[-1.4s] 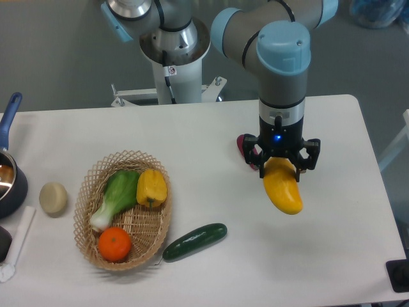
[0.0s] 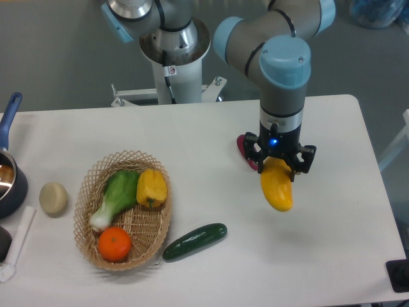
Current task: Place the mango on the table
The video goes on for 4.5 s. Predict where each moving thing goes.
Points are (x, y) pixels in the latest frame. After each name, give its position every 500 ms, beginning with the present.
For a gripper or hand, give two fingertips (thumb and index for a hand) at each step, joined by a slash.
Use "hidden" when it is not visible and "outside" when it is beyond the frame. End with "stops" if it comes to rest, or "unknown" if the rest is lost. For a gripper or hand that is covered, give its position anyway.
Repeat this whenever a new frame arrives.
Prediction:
yellow mango: (276, 184) (286, 174) (296, 163) (301, 156) (302, 158) (303, 161) (305, 164) (313, 166) stops
wicker basket: (123, 210) (123, 210) (123, 210) (123, 210) (123, 210) (123, 210) (124, 210) (134, 207) (160, 194) (160, 194)
green bok choy: (116, 198) (116, 198) (116, 198) (116, 198) (116, 198) (116, 198) (117, 198) (130, 194) (161, 180) (161, 180)
yellow bell pepper: (151, 188) (151, 188) (151, 188) (151, 188) (151, 188) (151, 188) (153, 188) (165, 190) (193, 189) (193, 189)
orange: (114, 244) (114, 244) (114, 244) (114, 244) (114, 244) (114, 244) (115, 244) (121, 238) (136, 219) (136, 219)
human hand: outside outside outside outside outside outside outside (134, 277)/(135, 256) (144, 265)/(150, 242) (169, 274)/(183, 254)
gripper: (288, 177)/(270, 174) (296, 165)/(281, 158) (308, 156)/(294, 148) (316, 145)/(302, 137) (313, 149)/(297, 141) (316, 153)/(299, 145) (319, 156)/(297, 145) (330, 157)/(299, 143) (364, 152)/(327, 139) (400, 122)/(360, 108)

